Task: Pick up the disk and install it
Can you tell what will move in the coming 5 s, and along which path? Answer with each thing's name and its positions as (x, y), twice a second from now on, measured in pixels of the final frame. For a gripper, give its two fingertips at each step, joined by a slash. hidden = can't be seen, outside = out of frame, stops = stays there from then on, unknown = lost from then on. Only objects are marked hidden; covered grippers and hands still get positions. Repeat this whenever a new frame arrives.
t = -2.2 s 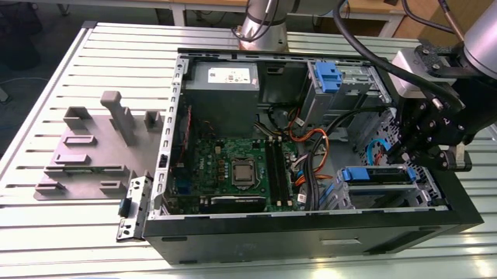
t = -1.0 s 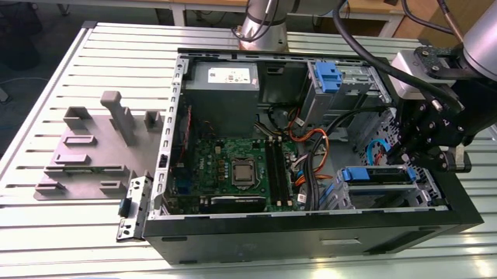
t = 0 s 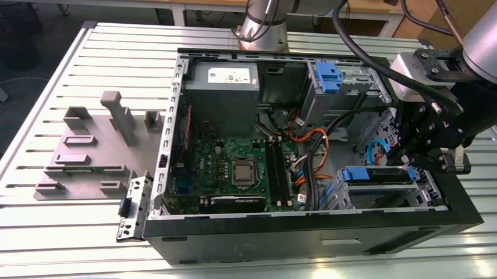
black robot gripper: (388, 157)/(389, 162) (387, 158)/(389, 163) (387, 159)/(388, 165) (386, 161)/(387, 166) (384, 161)/(386, 167) (383, 162)/(385, 167) (382, 162)/(383, 168) stops

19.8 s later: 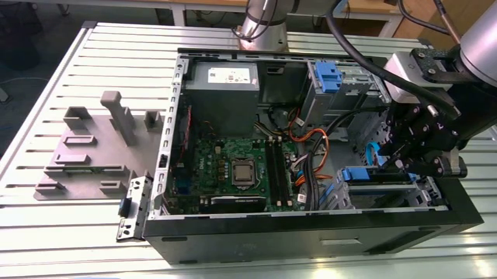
black robot gripper: (378, 153)/(381, 169) (379, 153)/(382, 169) (379, 153)/(382, 169) (380, 153)/(383, 168) (380, 153)/(384, 168) (382, 152)/(385, 168) (384, 152)/(387, 167) (386, 152)/(389, 167) (387, 152)/(390, 167) stops

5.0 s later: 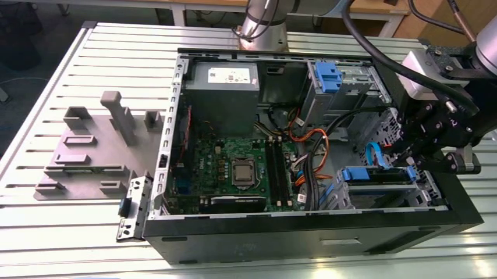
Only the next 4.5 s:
black robot gripper: (389, 150)/(392, 165) (391, 149)/(394, 164) (392, 149)/(396, 164) (392, 149)/(396, 164) (392, 148)/(396, 163) (392, 147)/(396, 162) (394, 146)/(397, 160) (396, 146)/(400, 160) stops

